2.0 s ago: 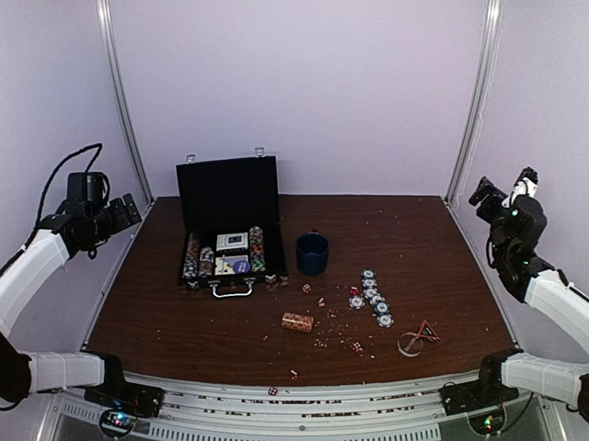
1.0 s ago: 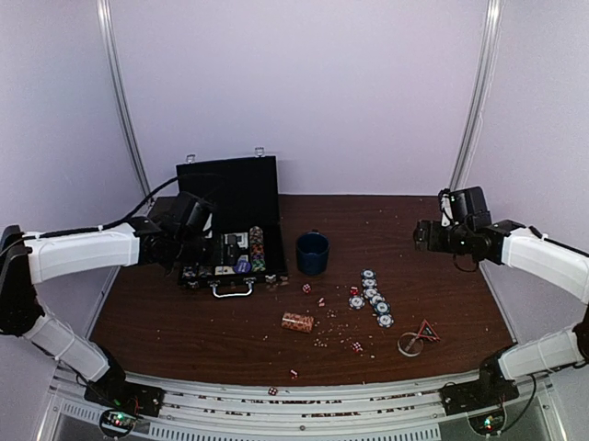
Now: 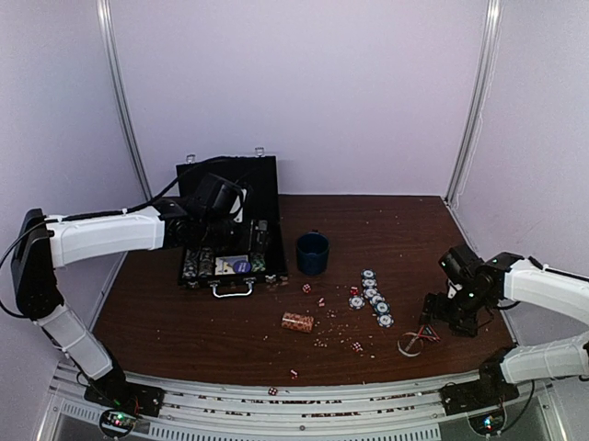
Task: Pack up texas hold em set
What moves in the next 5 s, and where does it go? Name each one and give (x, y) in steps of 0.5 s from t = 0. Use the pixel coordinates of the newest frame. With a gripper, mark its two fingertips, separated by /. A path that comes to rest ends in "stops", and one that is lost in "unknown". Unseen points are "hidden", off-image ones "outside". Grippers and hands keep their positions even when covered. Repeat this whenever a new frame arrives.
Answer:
black poker case: (231, 225) (231, 225) (231, 225) (231, 225) (231, 225) (231, 225) (231, 225) (232, 225) (244, 228) (257, 231) (273, 238)
dark blue mug: (312, 253) (312, 253) (312, 253) (312, 253) (312, 253) (312, 253) (312, 253) (312, 253) (318, 254) (325, 256) (343, 260)
triangular all-in marker: (426, 333) (426, 333) (426, 332) (427, 328) (402, 299) (363, 263) (332, 250) (316, 248) (383, 267) (442, 284) (442, 284)
red die: (306, 289) (306, 289) (306, 289) (306, 289) (306, 289) (306, 289) (306, 289) (307, 288) (308, 288) (311, 288) (326, 291)
left gripper: (268, 227)/(265, 252) (267, 232)/(264, 257) (262, 230)/(259, 255) (246, 222)/(243, 246) (217, 218)/(216, 239) (200, 222)/(197, 240) (194, 222)/(192, 239) (192, 223)/(191, 238) (204, 225)/(202, 239) (216, 227)/(213, 241) (231, 231)/(227, 246)
right gripper: (422, 325)/(427, 302) (419, 338)/(424, 316) (421, 338)/(425, 320) (424, 332)/(426, 321) (399, 303)/(401, 293) (363, 269)/(364, 259) (332, 256)/(333, 246) (312, 253)/(311, 243) (314, 254)/(312, 244) (323, 255)/(321, 244) (384, 258)/(387, 241)

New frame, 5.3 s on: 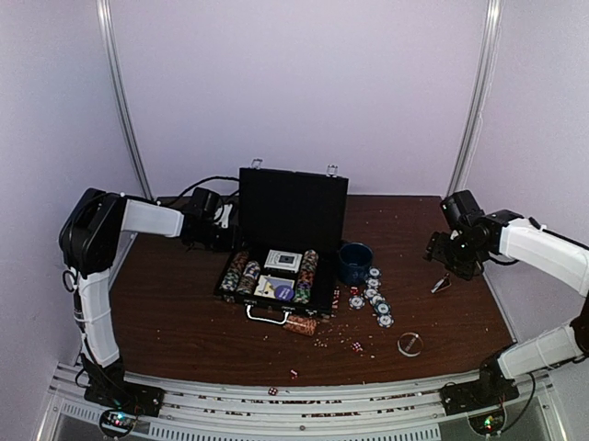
triangular all-in marker: (442, 284) (442, 284) (440, 272) (437, 256) (332, 222) (282, 238) (277, 251) (280, 256) stops
left gripper: (241, 233)/(237, 249) (230, 223)/(228, 238) (221, 220)/(220, 235) (213, 218)/(212, 232) (210, 195)/(211, 210) (214, 200)/(216, 214) (212, 206)/(213, 219) (208, 211)/(209, 223) (201, 223)/(203, 235) (195, 231)/(199, 243) (190, 238)/(196, 249)
right gripper: (426, 260)/(433, 239) (442, 279)/(433, 264) (443, 270)/(435, 259) (440, 254)/(436, 247) (336, 225)/(335, 218) (285, 242)/(285, 234) (275, 254)/(276, 247) (275, 262)/(275, 248) (283, 239)/(281, 225) (340, 279)/(338, 260) (393, 319)/(390, 296)

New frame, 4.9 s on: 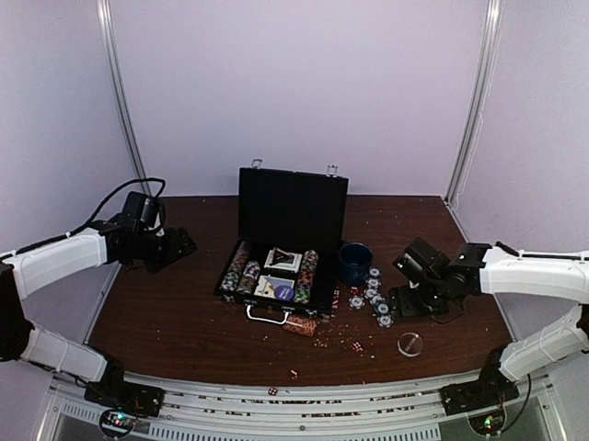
clear round dealer button: (410, 345) (410, 345) (410, 345) (410, 345) (394, 322) (342, 293) (288, 281) (266, 282) (263, 284) (260, 285) hidden
left gripper: (190, 238)/(196, 249) (193, 242)/(198, 253) (196, 246)/(201, 257) (196, 248)/(201, 259) (197, 248)/(202, 259) (195, 242)/(201, 253) (193, 239)/(199, 250) (193, 240)/(199, 251) stops
right gripper: (393, 317)/(390, 294) (394, 331)/(392, 308) (395, 344)/(393, 321) (400, 351)/(399, 332) (389, 327)/(388, 313) (341, 298)/(337, 285) (288, 287)/(282, 275) (266, 287)/(260, 275) (262, 290)/(256, 278) (259, 291)/(251, 278) (260, 293)/(251, 279)

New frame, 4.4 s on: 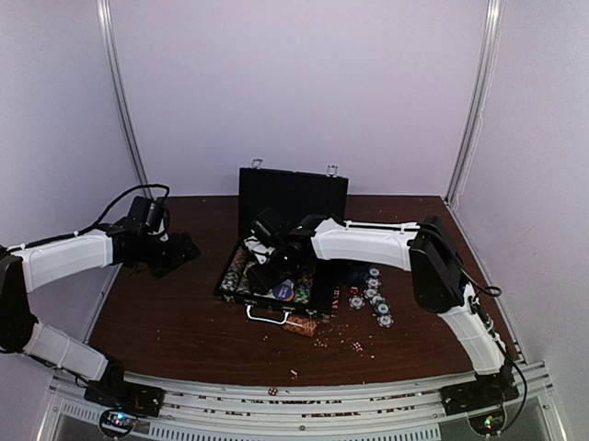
left gripper: (194, 243)/(200, 254) (194, 244)/(199, 255) (194, 245)/(199, 256) (194, 248)/(199, 259) (199, 255)/(203, 266) (207, 263)/(209, 274) (209, 263)/(209, 274) (210, 264)/(210, 275) (209, 270)/(208, 282) (210, 277)/(208, 289) (212, 279)/(209, 291)
right gripper: (259, 290)/(251, 278) (260, 293)/(251, 279) (261, 295)/(251, 280) (267, 297)/(256, 282) (292, 301)/(280, 284) (329, 310)/(315, 292) (304, 341)/(297, 323) (278, 372)/(279, 355) (258, 400)/(283, 400) (257, 399)/(283, 399) (255, 395)/(283, 396)

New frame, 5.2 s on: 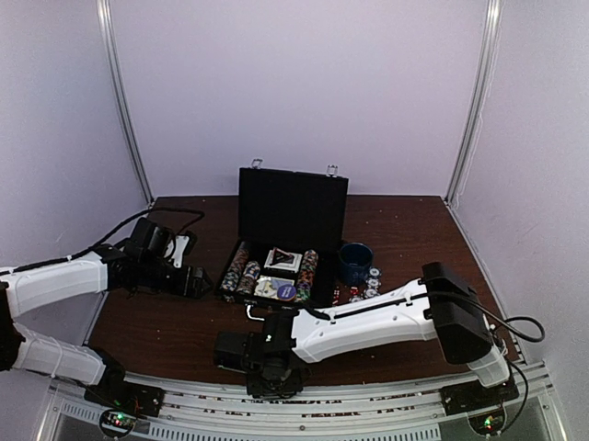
right gripper: (255, 395)/(283, 396) (261, 395)/(279, 396) (264, 394)/(275, 394) (261, 373)/(273, 374) (253, 376)/(284, 378) (255, 387)/(286, 388) (259, 393)/(283, 393) (265, 393)/(277, 393) (265, 391)/(275, 391) (265, 371)/(275, 371) (274, 316)/(284, 318)

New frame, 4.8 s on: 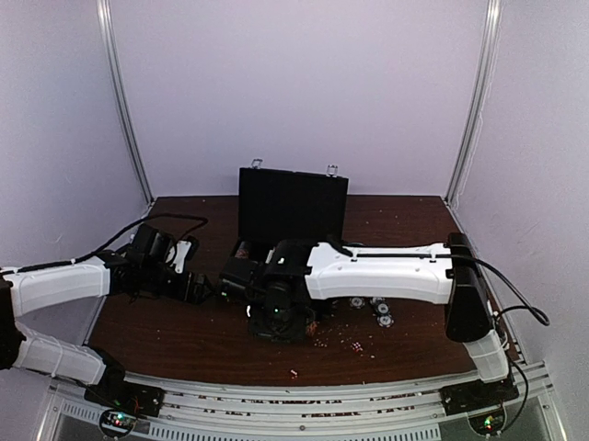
left gripper: (214, 287)/(210, 298) (211, 274)/(208, 286) (192, 247)/(192, 258) (190, 245)/(190, 256) (190, 245)/(190, 256) (190, 245)/(190, 256) (190, 245)/(190, 256) (190, 245)/(190, 256) (188, 243)/(188, 254) (189, 247)/(189, 258) (190, 252)/(190, 263)
right gripper: (268, 338)/(278, 339) (287, 271)/(296, 273) (288, 266)/(297, 268) (282, 265)/(291, 267) (282, 268)/(291, 270) (281, 271)/(290, 273) (280, 272)/(290, 275) (280, 266)/(293, 269) (282, 247)/(298, 251) (280, 289)/(299, 290) (277, 340)/(298, 337)

